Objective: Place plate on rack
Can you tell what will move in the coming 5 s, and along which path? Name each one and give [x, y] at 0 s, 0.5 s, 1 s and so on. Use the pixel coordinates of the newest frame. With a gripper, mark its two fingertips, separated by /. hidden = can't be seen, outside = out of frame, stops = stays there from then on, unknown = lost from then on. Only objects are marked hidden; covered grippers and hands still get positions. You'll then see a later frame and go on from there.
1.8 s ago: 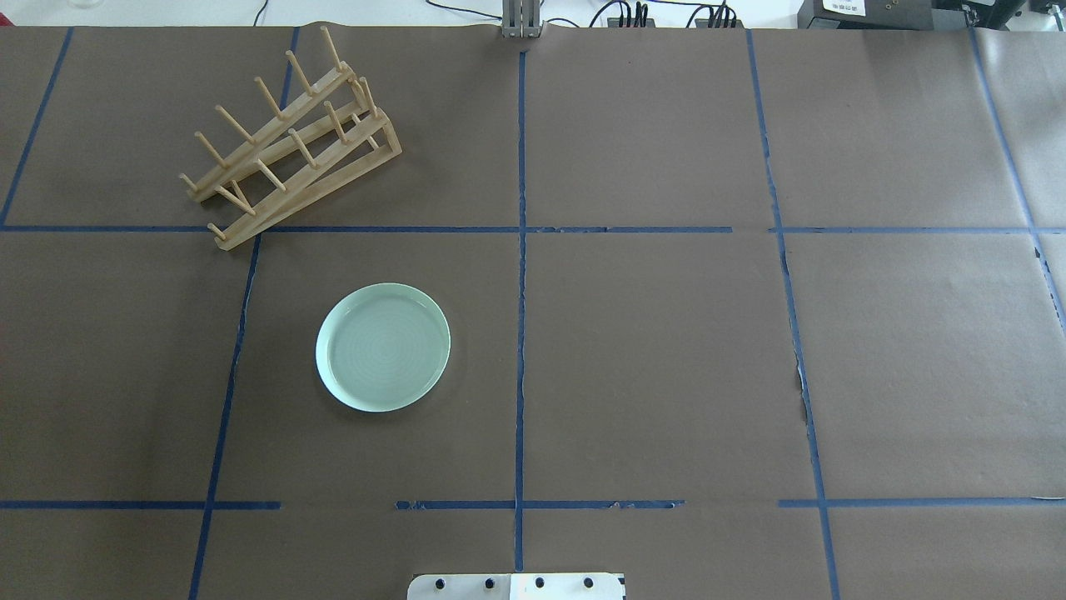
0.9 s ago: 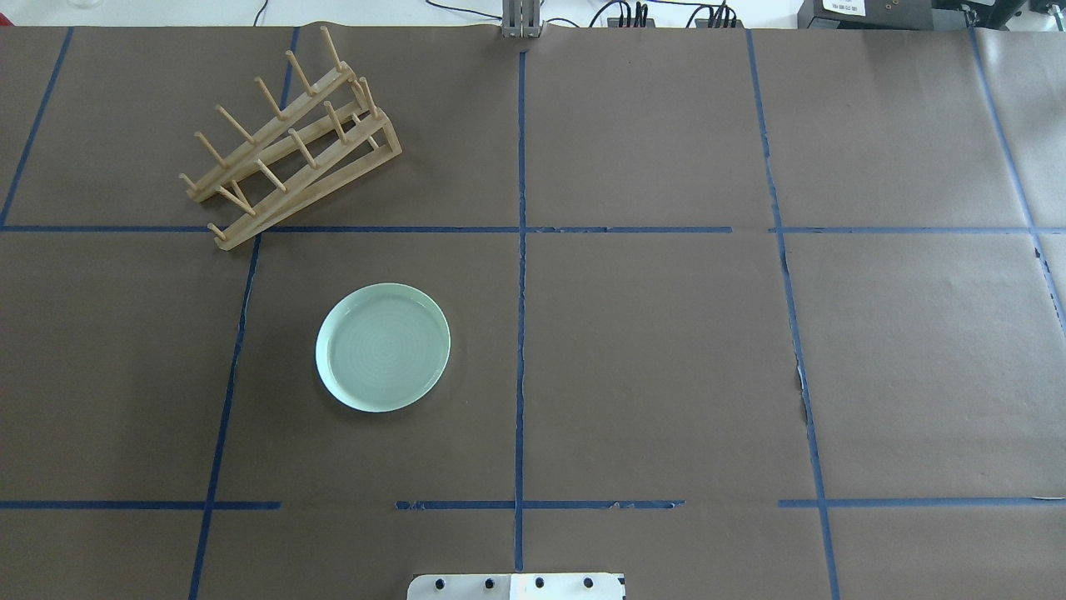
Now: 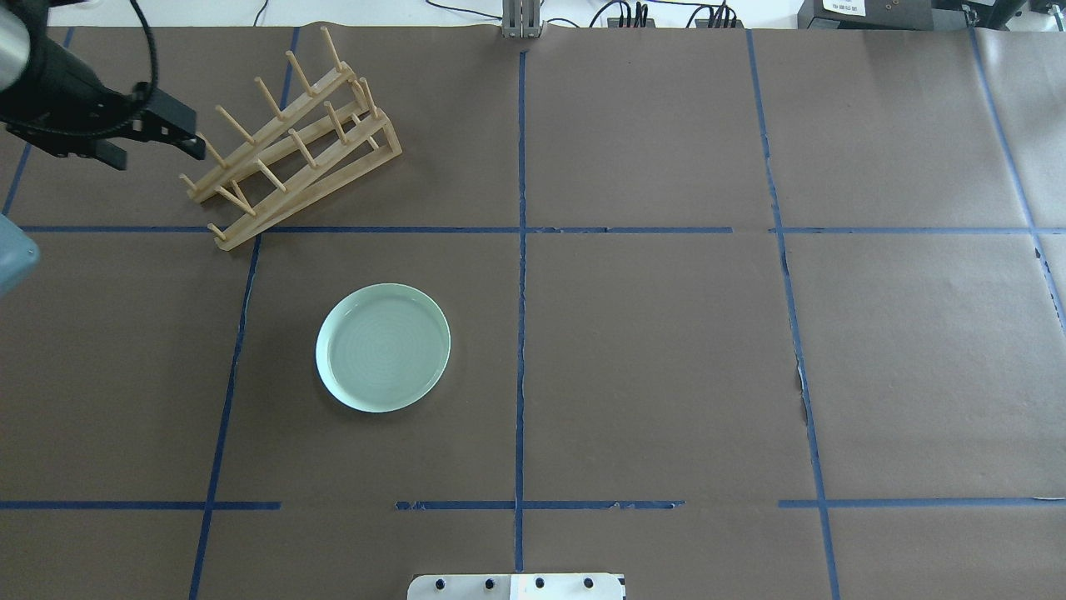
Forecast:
robot's left gripper: [171, 177]/[244, 168] [313, 241]/[385, 234] [382, 308]/[449, 301] [396, 342]/[461, 339] [404, 347]/[465, 344] [411, 350]/[467, 348] [424, 352]/[459, 352] [431, 356]/[457, 356] [438, 364]/[459, 364] [447, 364]/[452, 363] [426, 307]/[428, 307]

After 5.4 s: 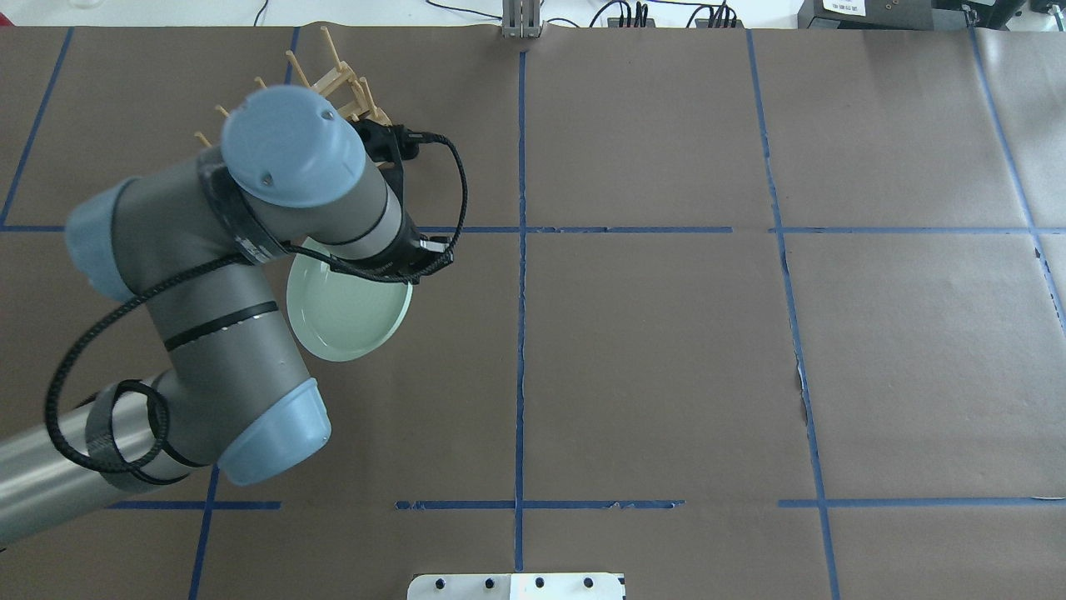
pale green plate: [350, 288] [228, 83] [226, 30] [272, 16] [281, 0] [295, 4] [311, 14] [310, 23] [320, 45] [324, 58] [328, 65]
robot's left gripper: [358, 170]/[361, 170] [286, 29]/[288, 29] outside outside outside outside outside outside outside [319, 8]/[320, 6] [323, 20]/[324, 19]

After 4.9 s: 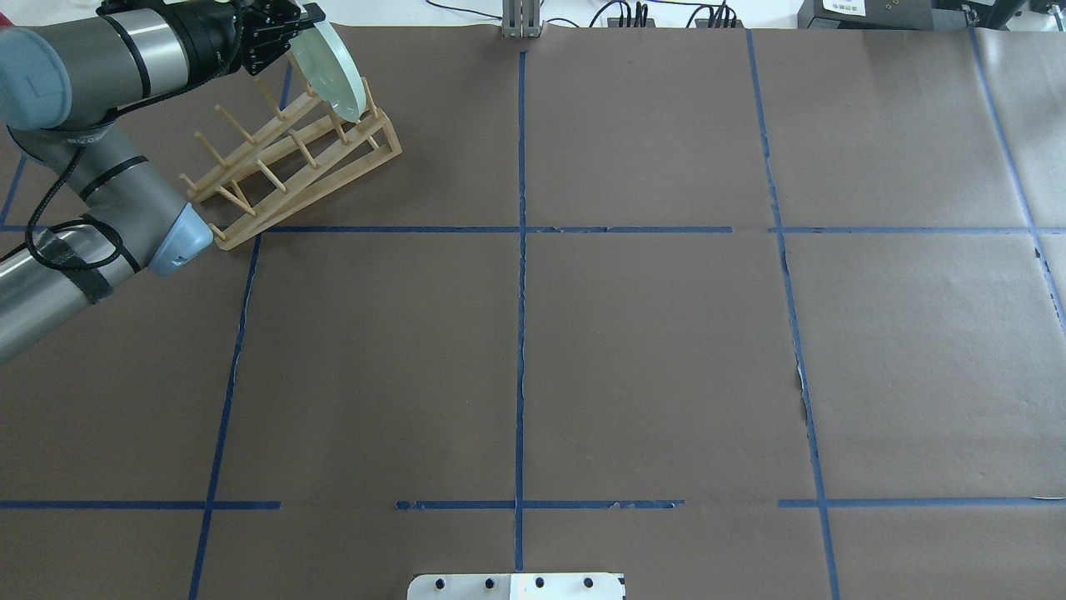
robot's left gripper: [323, 18]/[323, 16] [320, 34]/[326, 18] [297, 52]/[320, 6] [241, 50]/[278, 16] [143, 52]/[202, 45] [26, 41]/[98, 63] outside outside outside outside outside

